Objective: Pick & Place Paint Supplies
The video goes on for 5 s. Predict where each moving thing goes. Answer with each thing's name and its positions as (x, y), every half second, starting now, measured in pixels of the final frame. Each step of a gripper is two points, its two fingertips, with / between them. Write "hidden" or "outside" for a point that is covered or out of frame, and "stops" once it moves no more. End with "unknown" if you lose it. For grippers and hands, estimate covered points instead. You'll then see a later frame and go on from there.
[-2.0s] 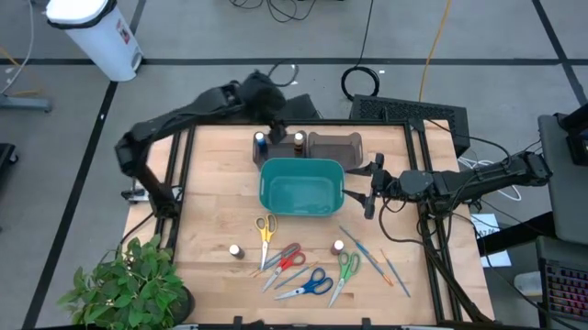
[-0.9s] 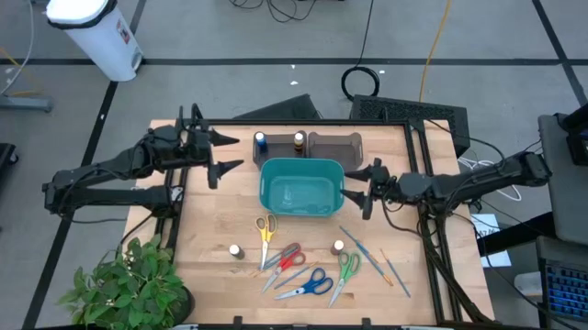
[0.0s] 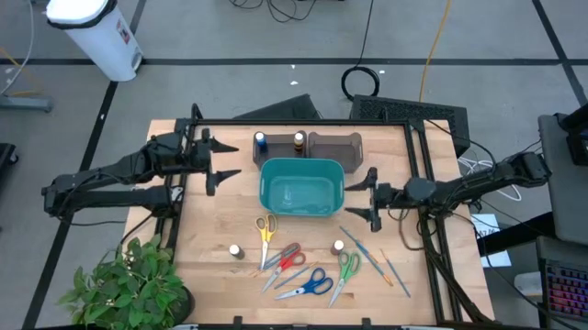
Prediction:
robot's left gripper: (239, 149)/(241, 169) (224, 150)/(227, 170) (223, 146)/(226, 167) (227, 146)/(232, 165) stops
robot's right gripper: (344, 207)/(343, 190) (351, 226)/(350, 209) (357, 230)/(357, 214) (354, 245)/(352, 229) (352, 249)/(350, 231) (345, 254)/(342, 236) (338, 258)/(335, 240) (334, 259)/(331, 243) (333, 257)/(331, 246) stops

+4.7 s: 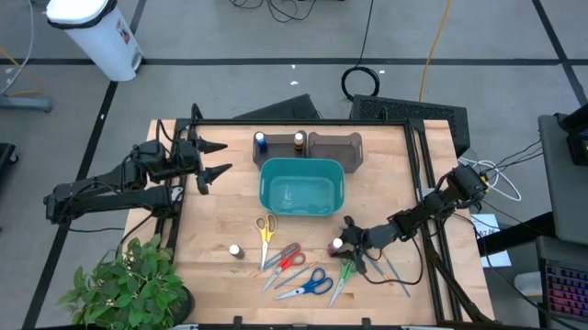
magenta paint bottle with white cap: (335, 247) (340, 243) (345, 230) (352, 208) (360, 188) (360, 178) (349, 182) (344, 188) (341, 195) (340, 195) (333, 195)
robot's left gripper: (229, 146)/(233, 164) (229, 146)/(233, 164) (229, 146)/(233, 164) (229, 146)/(233, 164) (229, 146)/(233, 164) (229, 145)/(233, 164) (234, 142)/(237, 159) (258, 147)/(260, 163) (292, 156)/(291, 174) (321, 173)/(318, 193) (327, 180)/(324, 200)
robot's right gripper: (330, 256)/(328, 248) (332, 253)/(331, 244) (338, 241)/(336, 232) (343, 215)/(342, 207) (351, 197)/(350, 189) (354, 184)/(355, 176) (343, 188)/(345, 181) (338, 193)/(339, 186) (336, 203)/(337, 194) (336, 200)/(337, 192) (327, 202)/(329, 195)

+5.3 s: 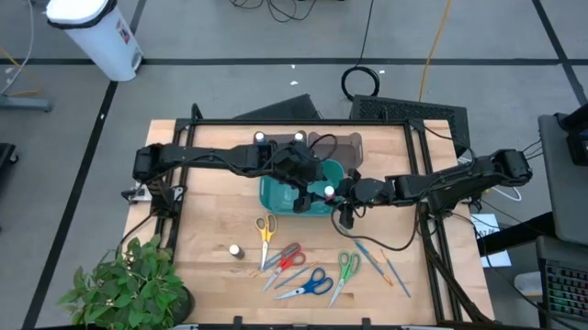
magenta paint bottle with white cap: (329, 195) (329, 195) (329, 195) (329, 193) (311, 161) (297, 141) (295, 143) (296, 148) (297, 152) stops
robot's left gripper: (327, 179)/(326, 198) (330, 180)/(329, 199) (333, 182)/(332, 199) (332, 186)/(332, 194) (312, 148)/(313, 156) (291, 127)/(294, 134) (290, 134)/(293, 141) (296, 142)/(299, 148) (299, 145)/(302, 152) stops

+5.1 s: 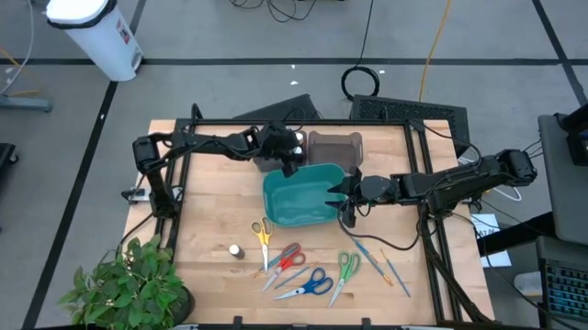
robot's left gripper: (299, 148)/(302, 155) (300, 150)/(302, 157) (299, 150)/(302, 157) (299, 149)/(301, 156) (297, 145)/(302, 157) (290, 139)/(295, 151) (282, 184)/(283, 197) (278, 171)/(281, 184) (279, 168)/(282, 182) (274, 168)/(276, 182) (252, 184)/(253, 200)

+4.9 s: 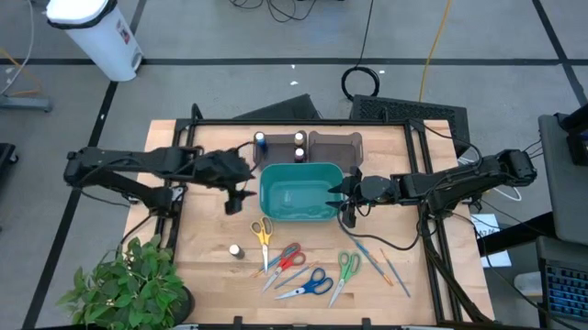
robot's left gripper: (256, 178)/(257, 193) (235, 212)/(234, 226) (236, 229)/(235, 245) (231, 237)/(232, 252) (232, 239)/(234, 254) (235, 240)/(235, 255) (235, 241)/(235, 257) (236, 240)/(236, 256) (236, 242)/(235, 256) stops

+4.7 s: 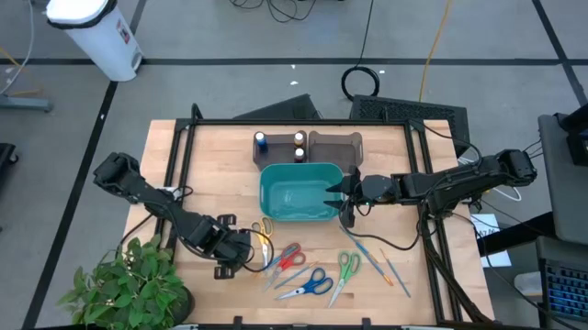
brown paint bottle with white cap: hidden hidden hidden hidden hidden hidden hidden (240, 238) (240, 230) (241, 215) (242, 200)
robot's left gripper: (236, 244)/(235, 254) (236, 245)/(235, 253) (236, 244)/(236, 253) (237, 244)/(236, 252) (237, 244)/(237, 252) (236, 238)/(236, 246) (237, 235)/(237, 242) (237, 229)/(237, 237) (237, 220)/(238, 228) (235, 207)/(236, 215) (236, 189)/(238, 196)

